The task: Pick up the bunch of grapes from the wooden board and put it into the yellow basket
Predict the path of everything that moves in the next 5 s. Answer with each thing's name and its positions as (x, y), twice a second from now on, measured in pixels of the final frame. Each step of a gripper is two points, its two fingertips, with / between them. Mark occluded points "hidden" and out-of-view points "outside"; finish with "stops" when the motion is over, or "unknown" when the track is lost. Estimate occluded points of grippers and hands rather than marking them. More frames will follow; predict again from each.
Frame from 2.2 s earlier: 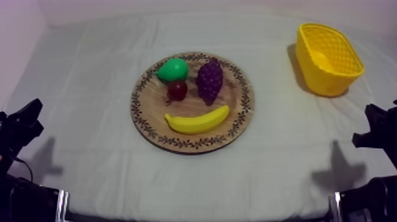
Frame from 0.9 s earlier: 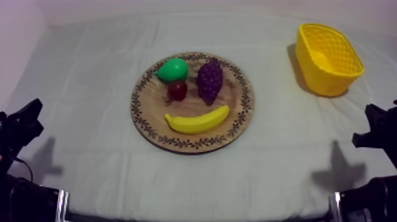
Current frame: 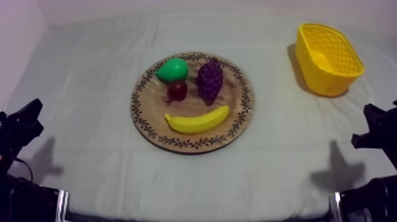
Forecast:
robot's right gripper: (371, 113)/(371, 113) (367, 111)/(367, 111) (365, 88)/(365, 88) (356, 38)/(356, 38) (310, 1)/(310, 1) outside outside (215, 26)/(215, 26) (215, 40)/(217, 39) (203, 43)/(237, 33) (202, 58)/(239, 46)

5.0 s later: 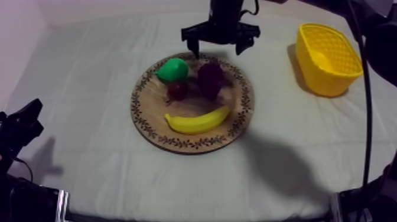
purple grape bunch: (210, 81) (210, 81) (210, 80) (219, 65) (244, 35) (286, 11) (321, 14) (337, 32) (336, 46) (328, 58) (316, 58)
robot's right gripper: (202, 58)/(239, 46) (201, 81)/(235, 67) (199, 88)/(228, 76) (208, 74)/(232, 64) (229, 40)/(255, 31) (274, 12)/(301, 9) (313, 14)/(338, 15) (327, 35)/(350, 36) (325, 49)/(347, 47) (318, 55)/(345, 51) (323, 44)/(354, 41)

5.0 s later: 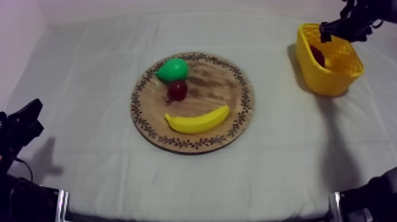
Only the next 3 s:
robot's right gripper: (323, 44)/(354, 41) (343, 42)/(371, 41) (359, 59)/(383, 60) (362, 85)/(385, 84) (358, 107)/(374, 104) (370, 111)/(371, 111) (369, 113)/(369, 113)

